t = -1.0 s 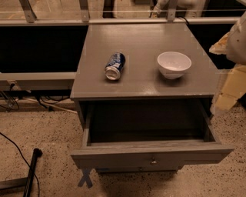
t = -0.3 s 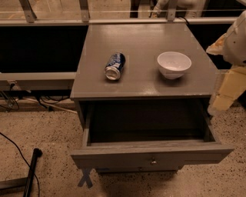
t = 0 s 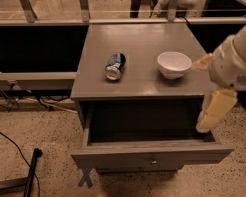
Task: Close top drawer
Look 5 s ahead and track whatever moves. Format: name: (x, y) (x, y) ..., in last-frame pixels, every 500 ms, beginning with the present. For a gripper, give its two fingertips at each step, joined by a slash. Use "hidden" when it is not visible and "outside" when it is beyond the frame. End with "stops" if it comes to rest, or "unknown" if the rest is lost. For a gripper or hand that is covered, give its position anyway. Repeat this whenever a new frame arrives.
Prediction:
robot gripper with yellow fingers: (192, 66)/(200, 130) (172, 102)/(178, 162) (163, 104)/(163, 160) (169, 123)/(168, 157) (177, 144)/(178, 151) (181, 157)/(181, 161) (180, 164)/(180, 167) (177, 164)/(177, 167) (173, 165)/(173, 169) (170, 167)/(171, 170) (169, 167)/(169, 170)

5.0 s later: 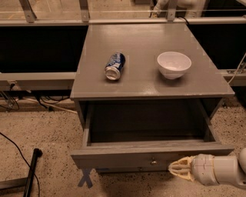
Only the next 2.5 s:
gray wooden top drawer: (151, 131) (150, 127) (149, 121) (147, 114) (146, 110) (146, 107)
robot gripper with yellow fingers: (169, 167)/(169, 170) (169, 158)/(170, 162) (171, 150)/(172, 153) (170, 144)/(171, 146) (167, 134)/(167, 137) (164, 129)/(165, 131)

